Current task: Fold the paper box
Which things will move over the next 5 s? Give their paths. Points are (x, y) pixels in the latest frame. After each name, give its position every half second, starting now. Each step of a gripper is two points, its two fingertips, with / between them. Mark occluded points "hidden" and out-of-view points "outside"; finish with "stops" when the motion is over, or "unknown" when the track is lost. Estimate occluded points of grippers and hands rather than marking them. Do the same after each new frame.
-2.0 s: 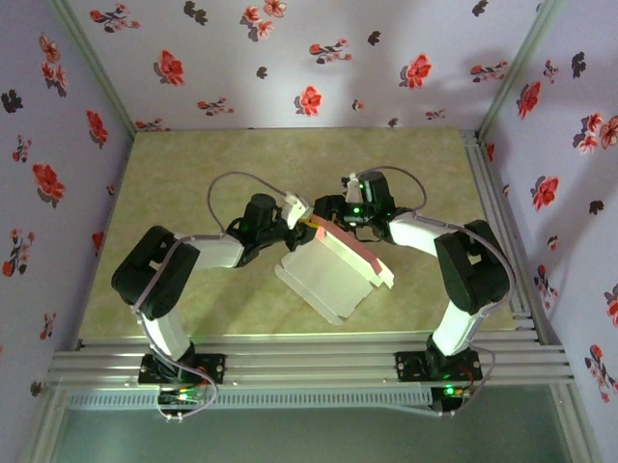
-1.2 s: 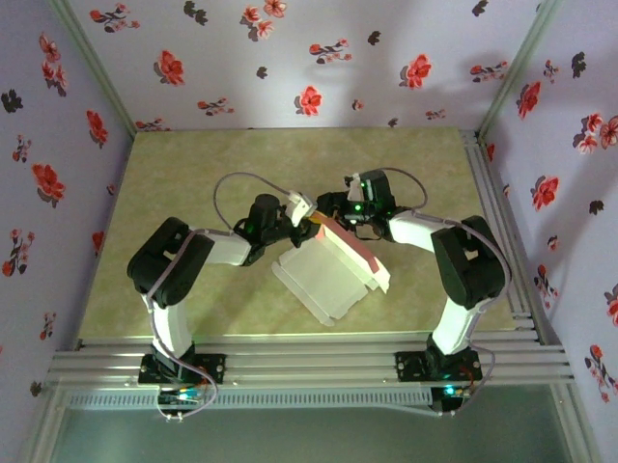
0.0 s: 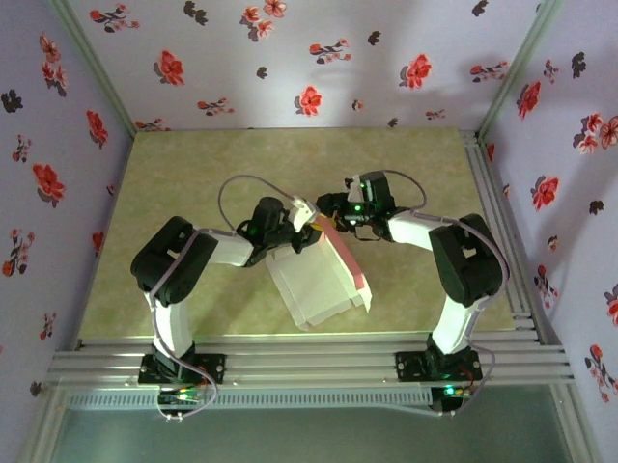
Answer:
pink and white paper box: (317, 273) (321, 274) (324, 274) (328, 275) (334, 272) stops
robot's left gripper: (321, 226)/(324, 230) (324, 227)/(325, 228) (327, 227)/(328, 228) (331, 229)/(332, 230) (325, 230)/(329, 234) (320, 222)/(324, 226) (318, 226)/(319, 227) (319, 239)/(320, 239) (322, 236)/(323, 236) stops
robot's right gripper: (313, 209)/(322, 218) (314, 209)/(322, 218) (321, 209)/(331, 222) (335, 213)/(347, 232) (345, 212)/(356, 232) (343, 217)/(356, 235) (341, 220)/(354, 237) stops

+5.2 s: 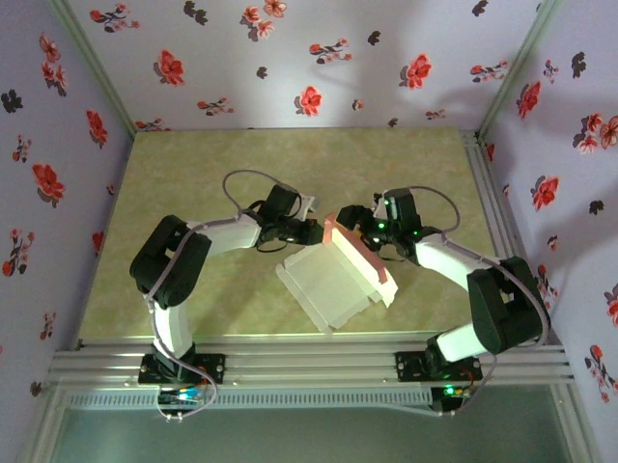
pink and white paper box: (335, 273) (335, 273) (334, 273) (324, 274) stops
robot's right gripper: (338, 220)/(352, 234) (337, 219)/(352, 233) (334, 218)/(349, 231) (333, 221)/(346, 232) (333, 223)/(346, 234) (334, 226)/(354, 231) (332, 233)/(355, 233) (332, 235)/(351, 233) stops

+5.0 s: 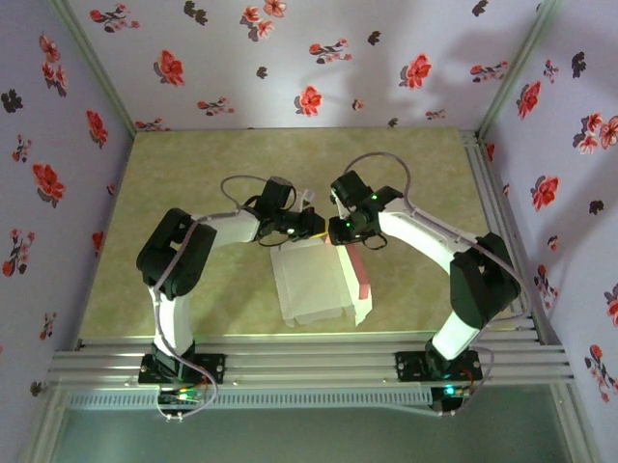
pink and white paper box: (321, 275) (324, 275) (323, 273) (318, 271) (313, 268) (308, 266) (308, 266) (308, 266) (307, 266) (303, 266) (297, 267)
robot's left gripper: (329, 231)/(330, 231) (333, 232)/(333, 232) (334, 230)/(334, 230) (321, 229)/(322, 228) (289, 219)/(292, 218) (288, 218)/(292, 217) (289, 204)/(295, 203) (288, 204)/(295, 204) (296, 203)/(304, 202) (278, 204)/(285, 201) (268, 210)/(275, 207)
robot's right gripper: (335, 239)/(345, 237) (337, 238)/(346, 236) (337, 237)/(346, 235) (330, 237)/(339, 235) (312, 227)/(322, 221) (306, 231)/(325, 224) (306, 227)/(328, 223) (312, 227)/(334, 225) (319, 232)/(338, 226) (307, 237)/(317, 229) (293, 235)/(305, 221)

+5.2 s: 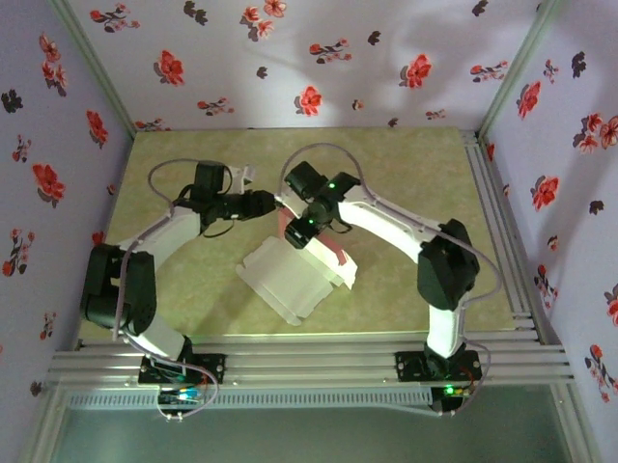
pink and white paper box: (295, 267) (296, 266) (296, 265) (302, 260) (308, 256) (309, 255) (310, 255) (310, 257) (312, 255) stops
robot's left gripper: (271, 207)/(279, 204) (280, 210)/(288, 208) (280, 209)/(287, 208) (280, 209)/(284, 208) (269, 213)/(271, 212) (276, 212)/(278, 211) (276, 211)/(278, 210) (277, 215)/(279, 214) (278, 216)/(280, 215) (273, 222)/(281, 218) (260, 212)/(273, 205)
robot's right gripper: (296, 239)/(310, 224) (301, 235)/(316, 225) (302, 233)/(316, 226) (304, 234)/(318, 227) (322, 213)/(338, 212) (337, 226)/(351, 229) (352, 228)/(363, 232) (349, 225)/(356, 229) (349, 223)/(354, 227) (347, 215)/(351, 218) (341, 212)/(344, 214)

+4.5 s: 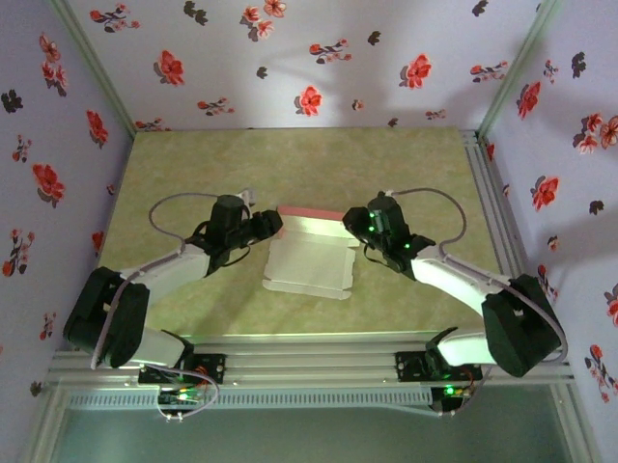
robot's left gripper: (273, 222)/(281, 218) (259, 212)/(272, 205) (266, 214)/(279, 209) (269, 218)/(279, 215) (272, 220)/(282, 218) (273, 220)/(283, 218) stops
robot's right gripper: (348, 215)/(351, 218) (341, 212)/(344, 214) (336, 206)/(339, 208) (336, 206)/(341, 210) (348, 214)/(358, 219) (365, 237)/(372, 241) (356, 241)/(362, 245) (354, 237)/(360, 241) (348, 233)/(354, 237) (340, 232)/(347, 236) (347, 232)/(356, 238)

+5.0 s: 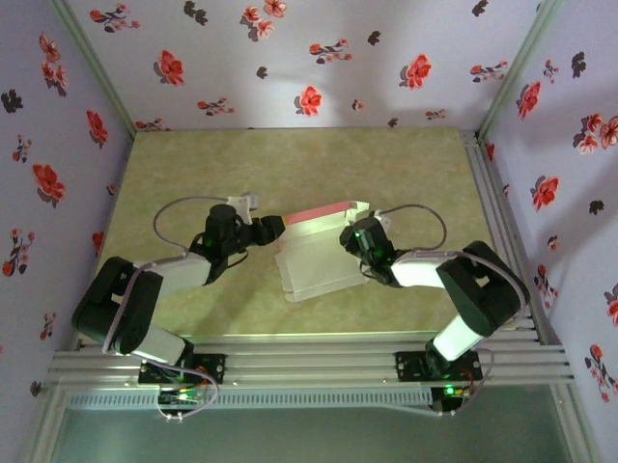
pink and white paper box: (322, 250) (322, 250) (323, 250) (324, 251) (324, 250) (326, 247) (330, 241) (328, 245) (332, 243) stops
robot's left gripper: (276, 223)/(286, 221) (277, 222)/(286, 221) (278, 222)/(288, 221) (279, 222)/(288, 221) (280, 221)/(289, 220) (280, 221)/(289, 220) (281, 220)/(290, 219) (285, 219)/(293, 218) (288, 218)/(297, 217) stops
robot's right gripper: (347, 232)/(357, 238) (371, 222)/(385, 226) (367, 214)/(383, 211) (362, 209)/(376, 204) (361, 215)/(364, 214) (359, 215)/(359, 215) (357, 203)/(358, 203) (361, 209)/(362, 209) (359, 203)/(360, 203) (356, 203)/(357, 203) (363, 213)/(373, 213)

